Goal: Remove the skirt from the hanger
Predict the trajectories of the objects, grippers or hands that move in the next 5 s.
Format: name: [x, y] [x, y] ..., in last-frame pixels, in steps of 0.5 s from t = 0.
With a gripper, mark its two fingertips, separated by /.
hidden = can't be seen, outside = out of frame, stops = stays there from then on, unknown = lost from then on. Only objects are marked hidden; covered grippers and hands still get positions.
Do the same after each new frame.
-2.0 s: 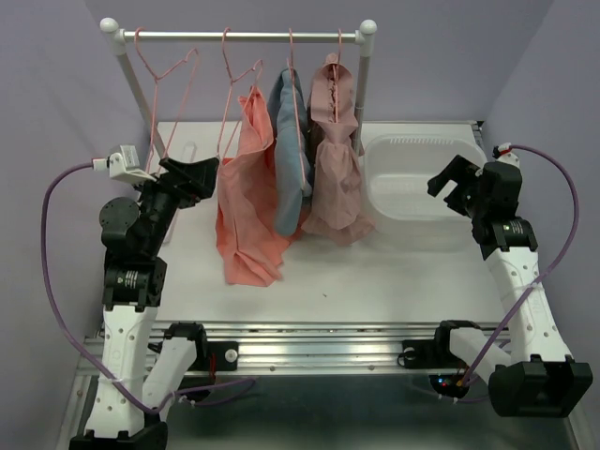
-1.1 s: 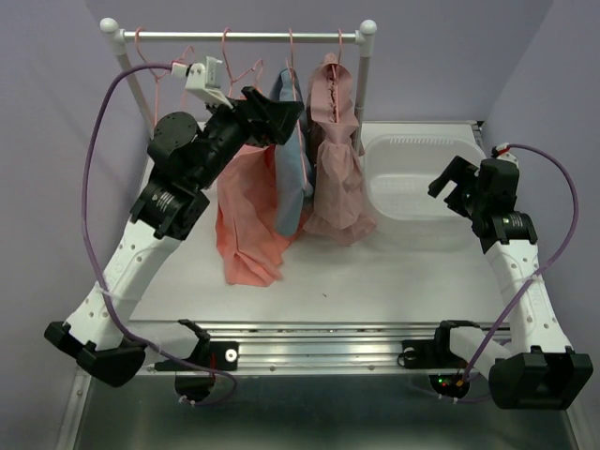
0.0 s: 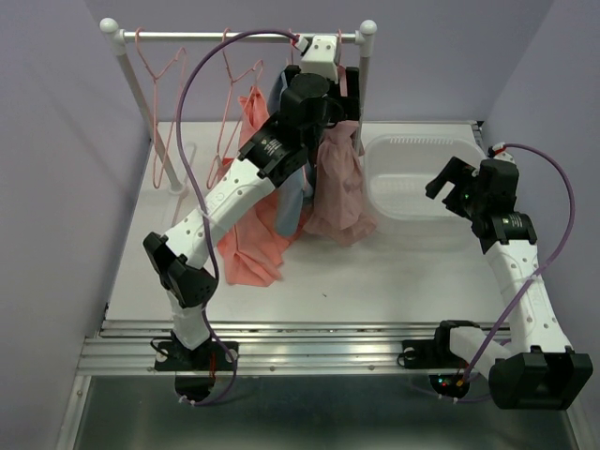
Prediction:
dusty pink ruffled skirt: [337, 159] [339, 158] [336, 156] [334, 145] [323, 179] [315, 211] [306, 238] [306, 244] stops
pink wire hanger: [336, 109] [340, 108] [338, 104] [329, 93] [320, 138] [311, 184] [303, 210] [302, 213] [304, 214] [304, 210] [302, 202]
robot's left gripper: [319, 88]/[356, 91] [335, 101]/[344, 101] [337, 95]/[337, 95] [328, 79]/[328, 79] [321, 119]/[321, 119] [310, 165]/[310, 165] [306, 192]/[306, 192] [306, 193]/[306, 193] [309, 195]/[309, 195] [309, 189]/[309, 189] [302, 181]/[302, 181]
robot's right gripper: [428, 185]/[457, 200] [429, 185]/[458, 201] [428, 187]/[457, 202] [424, 187]/[453, 201] [415, 189]/[443, 200] [359, 221]/[378, 211] [321, 246]/[329, 215] [311, 238]/[315, 201] [298, 246]/[297, 231] [299, 275]/[299, 275] [301, 291]/[301, 291]

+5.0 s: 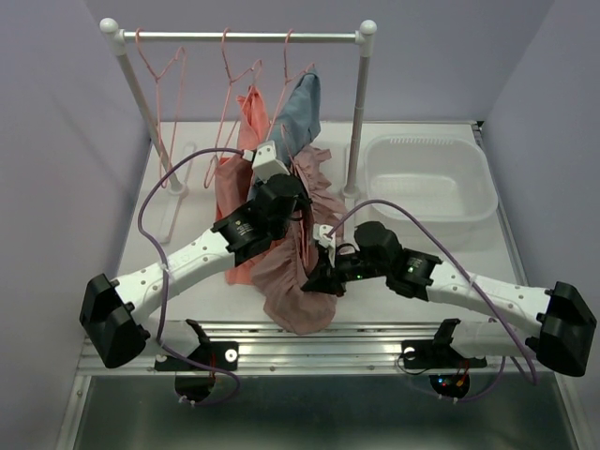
dusty pink ruffled skirt: [303, 247] [310, 243] [326, 241] [349, 214] [381, 189] [410, 134] [433, 167] [423, 181] [426, 179] stops
pink wire hanger: [302, 202] [301, 199] [298, 239] [274, 248] [277, 248] [283, 247] [289, 242] [299, 224] [308, 224] [331, 240] [316, 206]
pink wire hanger: [284, 109] [285, 109] [287, 107] [282, 109] [283, 108] [283, 108] [285, 109] [292, 111] stops
robot's left gripper: [302, 181]/[302, 181] [304, 183]/[304, 183] [303, 233]/[303, 233] [276, 238]/[276, 238] [282, 236]/[282, 236] [291, 237]/[291, 237] [297, 232]/[297, 232] [305, 214]/[305, 214] [314, 210]/[314, 210] [339, 230]/[339, 230] [323, 198]/[323, 198]
robot's right gripper: [301, 291]/[301, 291] [321, 250]/[321, 250] [345, 210]/[345, 210] [368, 164]/[368, 164] [411, 78]/[411, 78] [476, 22]/[476, 22] [478, 72]/[478, 72] [448, 138]/[454, 139] [437, 122]/[473, 132] [445, 133]/[481, 147] [440, 138]/[476, 151]

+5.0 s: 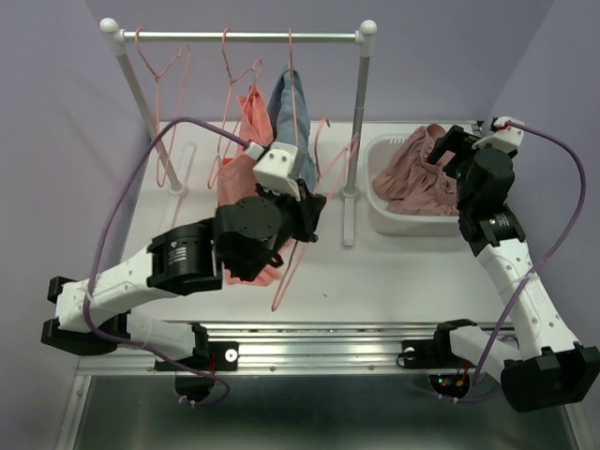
pink wire hanger: [316, 206] [239, 164] [194, 154] [204, 141] [180, 114] [185, 95] [183, 103] [187, 109] [186, 107] [176, 104] [180, 105]
robot's left gripper: [323, 198]/[323, 198] [242, 151]/[242, 151] [178, 140]/[178, 140] [210, 130]/[210, 130] [185, 103]/[185, 103] [191, 82]/[191, 82] [187, 91]/[187, 91] [172, 96]/[200, 95] [151, 90]/[191, 86] [241, 90]/[279, 95] [276, 111]/[314, 111]
robot's right gripper: [440, 138]/[476, 151] [436, 142]/[471, 154] [430, 146]/[464, 157] [429, 147]/[463, 158] [429, 148]/[463, 158] [431, 150]/[465, 161] [432, 150]/[466, 161] [434, 149]/[468, 161] [435, 150]/[469, 161] [436, 159]/[470, 171] [435, 165]/[469, 176]

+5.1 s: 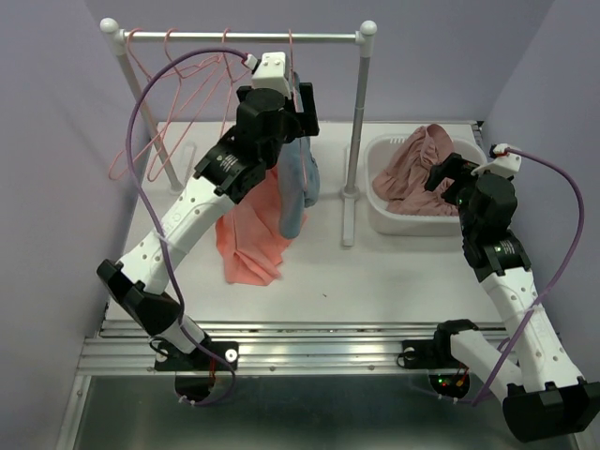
blue denim skirt: [296, 152] [299, 149] [303, 141] [305, 137] [301, 193] [285, 220] [292, 223] [285, 227] [292, 227] [318, 215] [389, 173]
pink wire hanger: [296, 111] [300, 108] [303, 101] [300, 101] [298, 165] [288, 194] [284, 200] [283, 202] [287, 205] [290, 212] [295, 213]
robot's left gripper: [275, 109]/[312, 108] [302, 107]/[302, 107] [307, 101]/[307, 101] [303, 92]/[303, 92] [298, 164]/[298, 164] [293, 186]/[293, 186] [290, 188]/[290, 188] [292, 191]/[292, 191] [294, 193]/[294, 193] [291, 211]/[291, 211] [288, 218]/[288, 218]
robot's right gripper: [435, 165]/[469, 177] [433, 167]/[467, 179] [430, 168]/[464, 179] [427, 169]/[461, 178] [393, 185]/[422, 179] [301, 276]/[317, 243] [288, 286]/[301, 252] [286, 275]/[302, 243] [295, 250]/[295, 250] [358, 190]/[358, 190] [452, 108]/[452, 108]

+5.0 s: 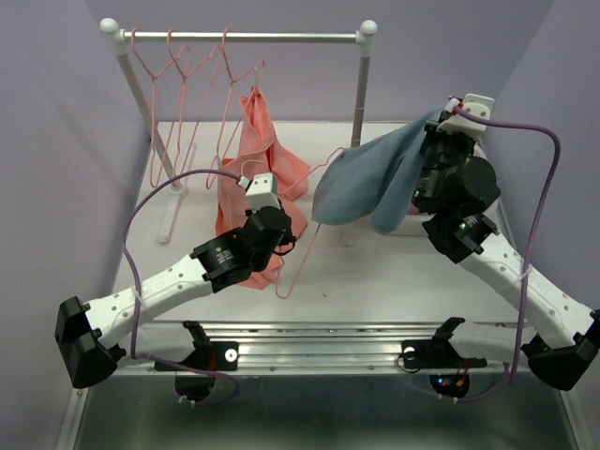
blue denim skirt: [389, 172] [434, 137] [455, 133] [456, 143] [418, 179] stops
pink wire hanger: [295, 213] [292, 216] [293, 217] [294, 218] [294, 215] [300, 206] [295, 187] [269, 157] [229, 139] [190, 142] [189, 145]
robot's left gripper: [288, 218]/[288, 218] [287, 219]/[287, 219] [288, 220]/[288, 220] [288, 221]/[288, 221] [287, 217]/[287, 217] [295, 215]/[295, 215] [292, 200]/[292, 200] [276, 154]/[276, 154] [220, 155]/[220, 155] [165, 158]/[165, 158] [181, 160]/[181, 160]
robot's right gripper: [452, 108]/[453, 108] [498, 59]/[499, 59] [516, 54]/[516, 54] [500, 71]/[500, 71] [438, 147]/[438, 147] [441, 181]/[441, 181] [437, 156]/[469, 168] [455, 146]/[490, 160] [451, 152]/[486, 166] [448, 152]/[483, 165] [446, 156]/[480, 169]

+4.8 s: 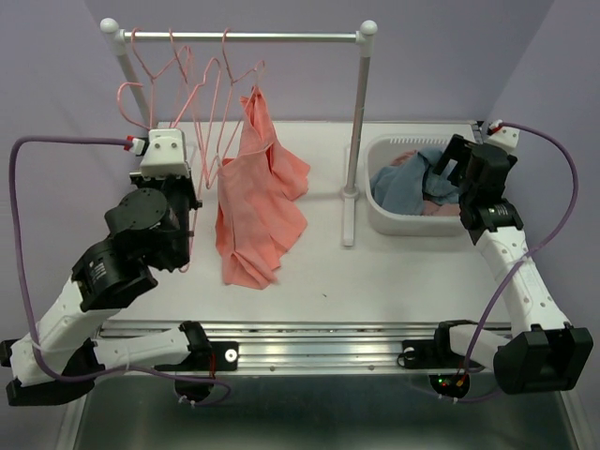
pink wire hanger: [186, 144] [195, 145] [192, 115] [199, 87] [205, 81] [204, 96] [202, 106] stops
robot's left gripper: [179, 161]/[179, 161] [187, 150]/[187, 150] [177, 120]/[177, 120] [194, 86]/[194, 86] [192, 81]/[192, 81] [202, 97]/[202, 97] [202, 105]/[203, 105] [185, 101]/[210, 103] [164, 86]/[211, 92] [228, 90]/[265, 101] [229, 93]/[265, 103]

